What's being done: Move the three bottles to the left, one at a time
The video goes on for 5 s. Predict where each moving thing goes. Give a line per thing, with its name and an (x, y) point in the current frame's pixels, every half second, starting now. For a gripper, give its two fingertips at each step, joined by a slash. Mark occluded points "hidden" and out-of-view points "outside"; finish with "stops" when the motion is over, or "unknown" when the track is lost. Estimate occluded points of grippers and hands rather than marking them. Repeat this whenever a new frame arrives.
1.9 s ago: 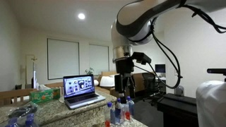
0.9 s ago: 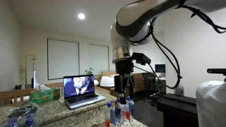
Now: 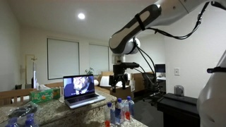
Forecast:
clear water bottle with blue cap: (110, 115) (110, 115) (110, 115) (110, 115) (110, 115) (110, 115) (110, 116) (105, 114) (87, 111) (68, 119) (55, 124)
gripper: (124, 90)/(115, 93) (123, 90)/(114, 93) (116, 92)/(107, 96) (117, 100)/(108, 104) (113, 105)/(103, 109) (112, 107)/(104, 110) (113, 108)/(108, 110) (109, 106)/(105, 108) (92, 97)/(87, 99) (70, 106)/(64, 109) (58, 121)/(51, 125)

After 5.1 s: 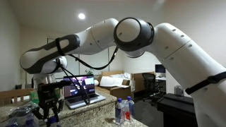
clear water bottle with blue cap: (120, 112) (120, 112) (120, 112) (120, 112) (120, 112) (120, 112) (120, 112) (120, 112) (116, 110) (110, 108) (94, 104)
gripper: (57, 122)/(50, 126) (57, 119)/(43, 126) (69, 94)/(53, 100) (96, 78)/(84, 81) (116, 83)/(106, 85) (119, 96)/(110, 99) (121, 101)/(111, 103) (123, 102)/(114, 104) (121, 104)/(116, 105) (115, 101)/(111, 102) (98, 89)/(93, 90)

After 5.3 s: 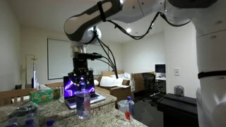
clear water bottle with blue cap: (83, 102) (73, 110) (64, 118) (63, 119) (62, 120) (62, 121) stops
gripper: (87, 89)/(81, 90) (74, 100)/(68, 102) (67, 108)/(61, 111) (66, 109)/(59, 111) (65, 113)/(58, 115) (63, 113)/(57, 116) (64, 115)/(57, 118) (64, 116)/(57, 119) (66, 113)/(53, 119) (67, 94)/(51, 97) (89, 80)/(75, 81)

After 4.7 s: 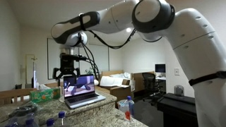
clear water bottle with blue cap: (129, 109) (129, 109) (129, 109) (129, 109) (129, 109) (129, 109) (129, 109) (129, 109) (129, 109) (128, 110) (124, 106)
gripper: (75, 84)/(60, 86) (103, 80)/(90, 80) (130, 82)/(119, 83) (132, 92)/(121, 92) (132, 94)/(121, 95) (138, 87)/(129, 89) (132, 93)/(124, 97) (130, 97)/(123, 101) (129, 98)/(123, 101) (127, 100)/(125, 101) (126, 99)/(123, 101)

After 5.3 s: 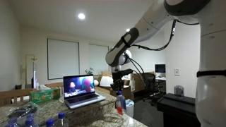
clear water bottle with blue cap: (121, 103) (106, 97) (89, 99) (77, 104) (69, 110) (65, 114) (66, 116) (67, 116) (68, 117) (69, 118) (69, 119)
gripper: (121, 94)/(118, 95) (105, 84)/(102, 86) (88, 87)/(85, 89) (75, 92)/(72, 93) (69, 98)/(66, 99) (65, 102)/(62, 104) (67, 105)/(64, 106) (68, 105)/(65, 107) (69, 107)/(66, 109) (68, 109)/(65, 110) (70, 106)/(62, 110)

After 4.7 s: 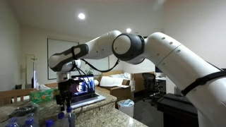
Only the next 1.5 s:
gripper: (69, 108)/(63, 110) (70, 105)/(61, 109) (71, 92)/(60, 95) (85, 84)/(71, 86)

